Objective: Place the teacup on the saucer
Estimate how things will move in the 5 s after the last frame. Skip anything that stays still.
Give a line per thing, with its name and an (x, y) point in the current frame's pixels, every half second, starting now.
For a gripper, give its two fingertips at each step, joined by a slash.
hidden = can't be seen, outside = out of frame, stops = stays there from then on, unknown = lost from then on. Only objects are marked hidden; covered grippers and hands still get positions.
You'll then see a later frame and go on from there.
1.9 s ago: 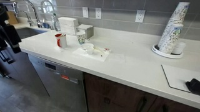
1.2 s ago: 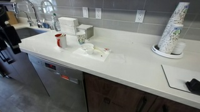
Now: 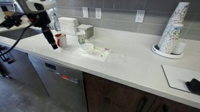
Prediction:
small white teacup: (90, 51) (90, 51) (90, 51) (90, 51) (90, 51) (90, 51) (90, 51) (90, 51) (91, 51) (91, 47) (89, 41)
gripper: (57, 49)/(54, 43) (69, 51)/(68, 46) (77, 53)/(75, 49) (79, 53)/(76, 49) (80, 53)/(77, 49) (84, 54)/(80, 50) (86, 55)/(83, 51) (86, 54)/(85, 53) (87, 54)/(86, 53) (86, 50)/(85, 49) (85, 44)/(84, 44)

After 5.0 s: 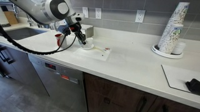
gripper: (85, 44)/(84, 44) (82, 42)/(81, 41) (85, 43)/(84, 43) (85, 45)/(84, 45) (85, 45)/(84, 45) (85, 46)/(84, 46) (85, 46)/(84, 46) (85, 46)/(84, 46) (85, 46)/(84, 46) stops

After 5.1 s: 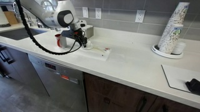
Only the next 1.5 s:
gripper: (85, 47)/(82, 46) (83, 46)/(76, 44) (74, 41)/(67, 38) (71, 37)/(63, 34)

